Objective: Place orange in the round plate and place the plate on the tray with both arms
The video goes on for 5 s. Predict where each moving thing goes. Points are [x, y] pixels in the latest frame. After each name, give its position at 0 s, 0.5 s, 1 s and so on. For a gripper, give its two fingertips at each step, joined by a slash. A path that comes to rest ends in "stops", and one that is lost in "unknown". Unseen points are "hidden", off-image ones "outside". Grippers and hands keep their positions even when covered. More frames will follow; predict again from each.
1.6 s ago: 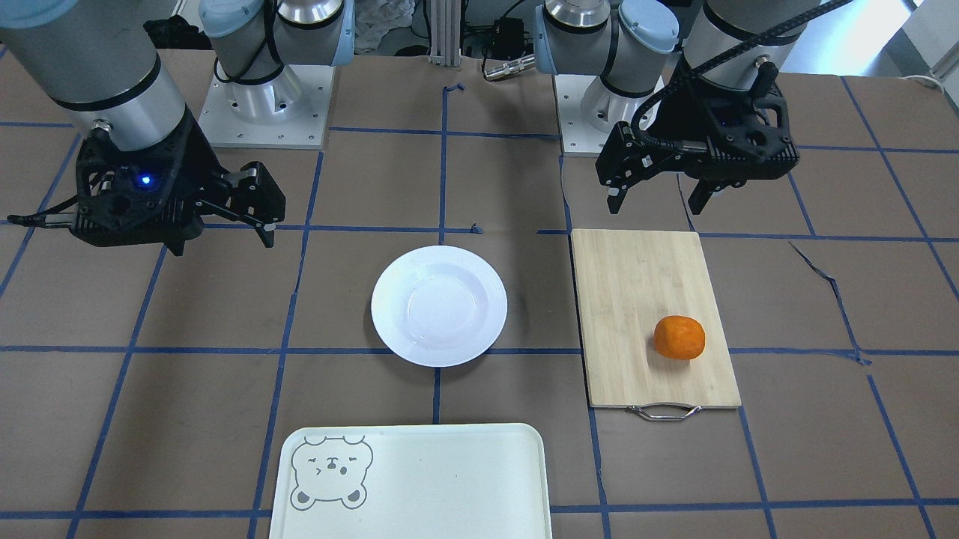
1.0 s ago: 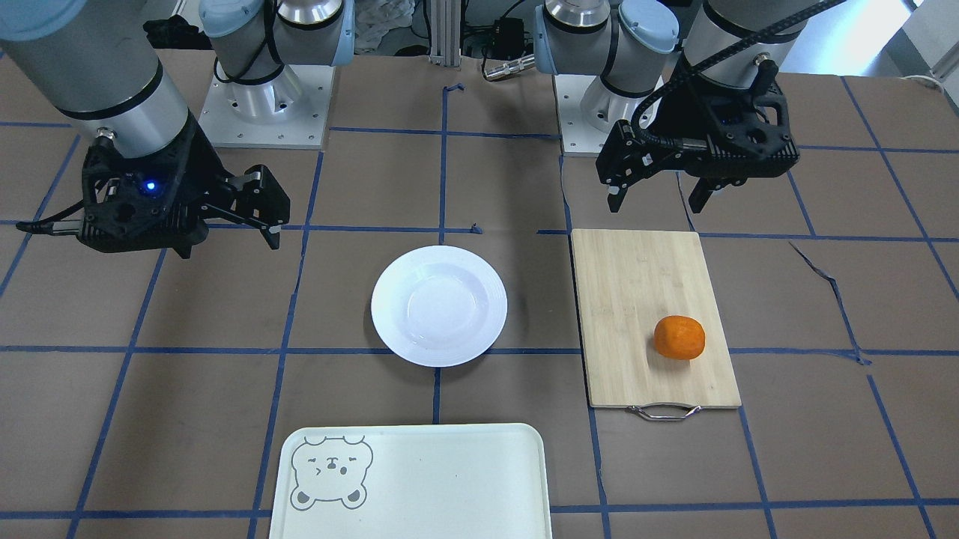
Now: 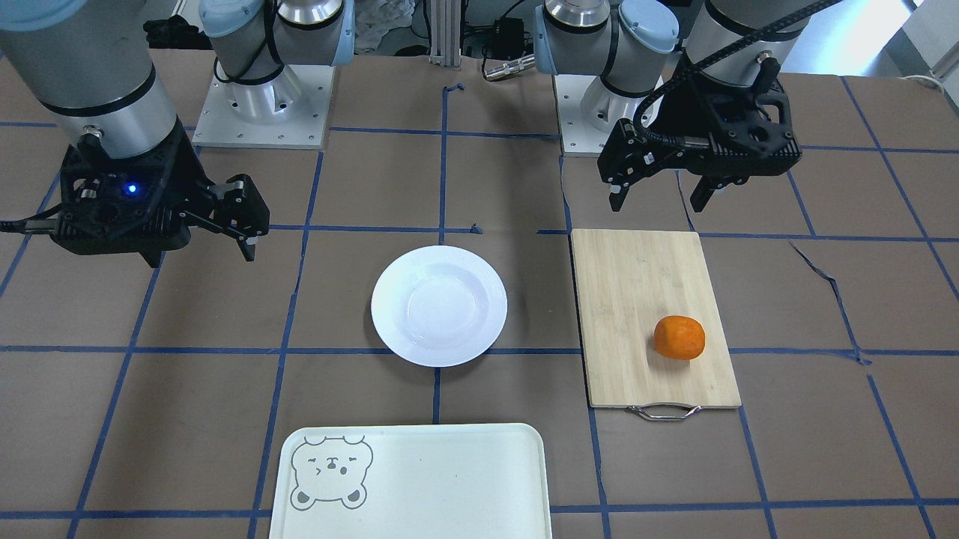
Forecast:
orange: [679, 337] [679, 337] [679, 337] [679, 337] [679, 337] [679, 337] [679, 337] [679, 337] [639, 328] [575, 314] [512, 299]
robot's left gripper: [692, 203]/[618, 204] [692, 203]/[618, 204] [692, 204]/[618, 205] [690, 226]/[619, 229] [706, 281]/[644, 289] [711, 328]/[653, 328] [710, 333]/[653, 327] [708, 331]/[655, 325] [701, 331]/[660, 328] [648, 313]/[608, 309] [543, 286]/[503, 284]
robot's right gripper: [248, 257]/[162, 262] [248, 266]/[159, 273] [256, 257]/[168, 265] [254, 252]/[166, 260] [252, 248]/[163, 256] [254, 243]/[166, 251] [255, 240]/[168, 245] [256, 242]/[172, 247] [254, 242]/[174, 247] [259, 237]/[175, 241] [274, 223]/[194, 230]

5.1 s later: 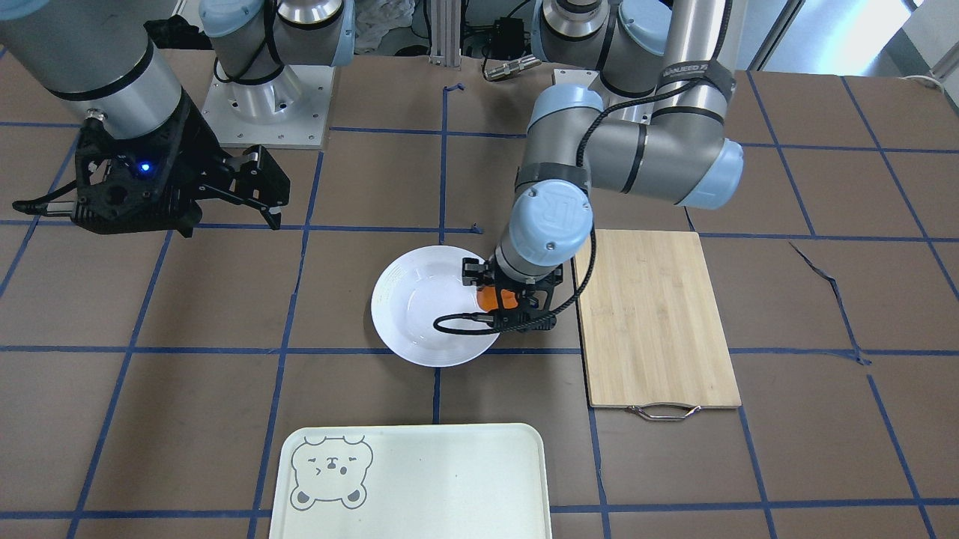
orange: [499, 296] [475, 298] [451, 299] [445, 299] [445, 299] [445, 299] [445, 299] [445, 299] [445, 299] [452, 298] [462, 296]
robot's left gripper: [525, 283]/[486, 282] [480, 283]/[441, 284] [484, 283]/[430, 286] [542, 284]/[480, 290] [587, 249]/[515, 249] [609, 226]/[536, 227] [654, 201]/[581, 203] [673, 190]/[600, 194] stops
robot's right gripper: [275, 223]/[195, 230] [272, 225]/[192, 231] [274, 227]/[195, 233] [323, 250]/[259, 261] [373, 277]/[325, 290] [398, 279]/[359, 293] [407, 292]/[370, 303] [415, 290]/[381, 300] [419, 291]/[385, 301] [417, 297]/[393, 303] [420, 296]/[413, 299]

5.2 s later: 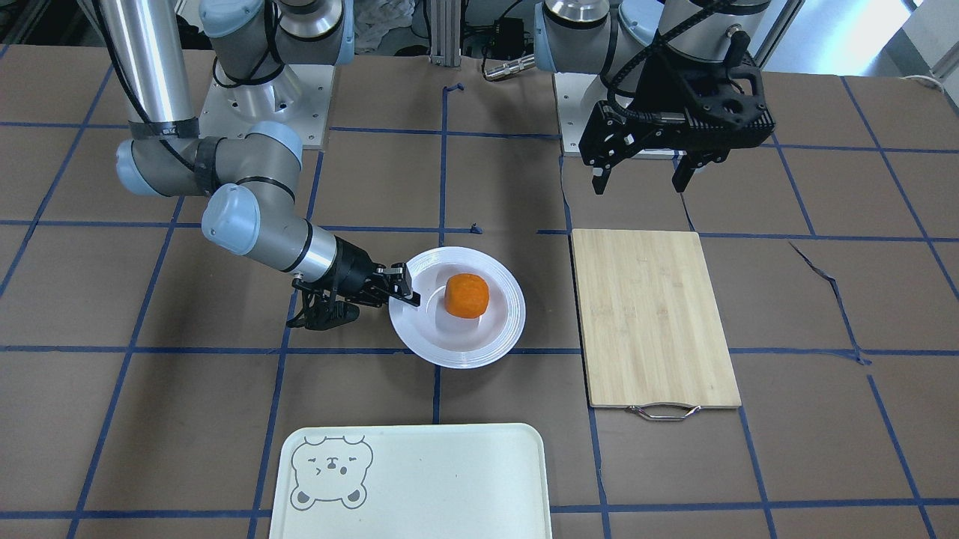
orange: [466, 295] [469, 342] [470, 374] hidden hidden hidden hidden [445, 535] stops
white round plate: [457, 307] [456, 359] [453, 411] [446, 462] [438, 514] [434, 527] stops
robot's right gripper: [419, 301]/[414, 303] [419, 316]/[415, 317] [412, 412]/[408, 412] [393, 521]/[388, 519] [388, 531]/[380, 527] [361, 534]/[335, 511] [278, 504]/[217, 493] [238, 355]/[155, 360] [245, 236]/[159, 248] [230, 222]/[141, 229] [246, 217]/[159, 218]

